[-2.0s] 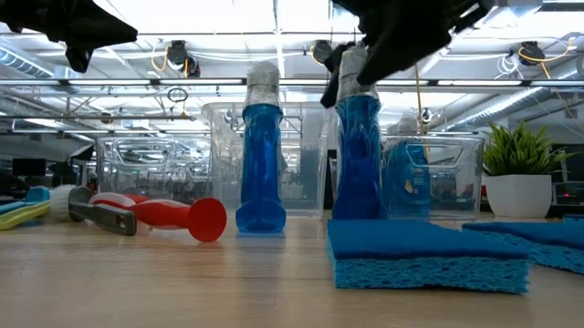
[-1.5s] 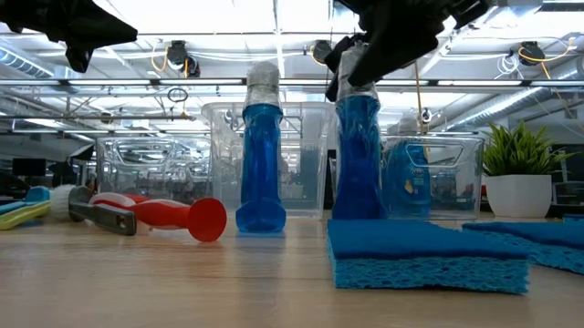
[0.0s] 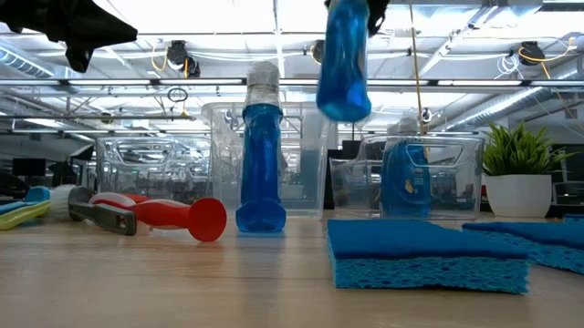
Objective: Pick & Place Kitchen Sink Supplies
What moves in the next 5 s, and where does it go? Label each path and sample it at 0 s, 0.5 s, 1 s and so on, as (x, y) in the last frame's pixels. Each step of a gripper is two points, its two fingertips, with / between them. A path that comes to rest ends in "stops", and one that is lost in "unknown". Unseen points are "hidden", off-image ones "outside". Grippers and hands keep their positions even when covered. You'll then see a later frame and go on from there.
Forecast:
blue dish soap bottle: (347, 41) (355, 15) (363, 4) (369, 19) (381, 22) (387, 28) (403, 57) (418, 86) (420, 120) (421, 144) (422, 157)
robot's right gripper: outside outside outside outside outside outside (400, 32)/(409, 40) (407, 53)/(417, 60) (406, 86)/(417, 91) (404, 100)/(414, 103) (399, 112)/(408, 114)

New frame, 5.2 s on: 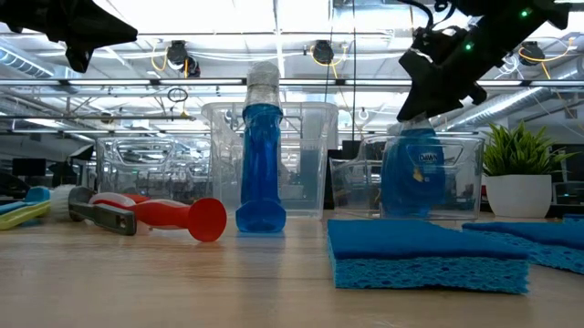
robot's right gripper: (401, 117)/(410, 118) (401, 119)/(409, 120) (401, 127)/(410, 128) (402, 128)/(411, 129) (400, 126)/(413, 128) (402, 98)/(417, 105) (392, 46)/(400, 62) outside/(383, 16) outside outside outside

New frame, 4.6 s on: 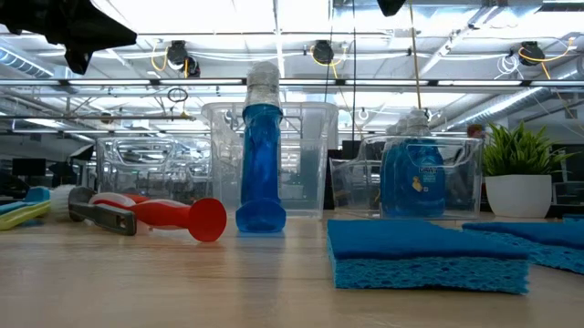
blue dish soap bottle: (262, 151) (262, 151) (262, 151) (262, 151) (262, 151) (262, 151) (261, 151) (259, 145) (256, 108) (259, 31) (272, 2)
robot's right gripper: outside outside outside outside/(290, 20) (273, 41)/(271, 65) (257, 78)/(256, 99) (255, 86)/(256, 104) (256, 84)/(256, 96) (254, 37)/(253, 53) outside outside

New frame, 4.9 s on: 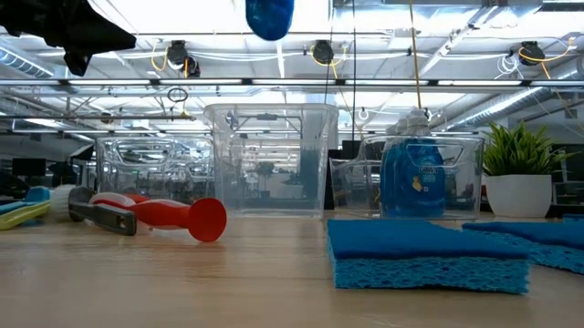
blue dish soap bottle: (271, 2) (276, 5) (280, 13) (318, 16) (359, 37) (397, 64) (425, 104) (433, 129) (437, 152) (437, 163) (437, 167)
robot's right gripper: outside outside outside outside outside/(373, 5) (386, 24)/(395, 33) (409, 65)/(419, 72) (410, 90)/(421, 95) (415, 110)/(426, 114) (415, 120)/(426, 124) (414, 125)/(426, 129)

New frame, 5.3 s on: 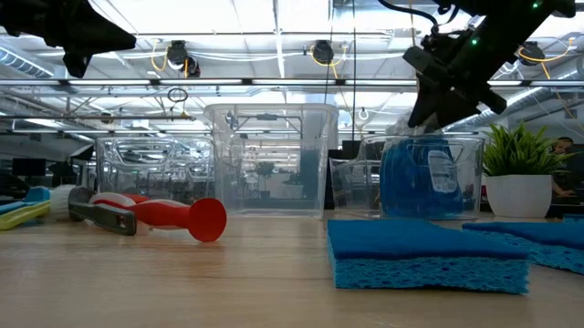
robot's right gripper: (412, 125)/(426, 130) (410, 119)/(429, 129) (408, 80)/(423, 98) (402, 5)/(405, 38) outside outside outside outside outside outside outside

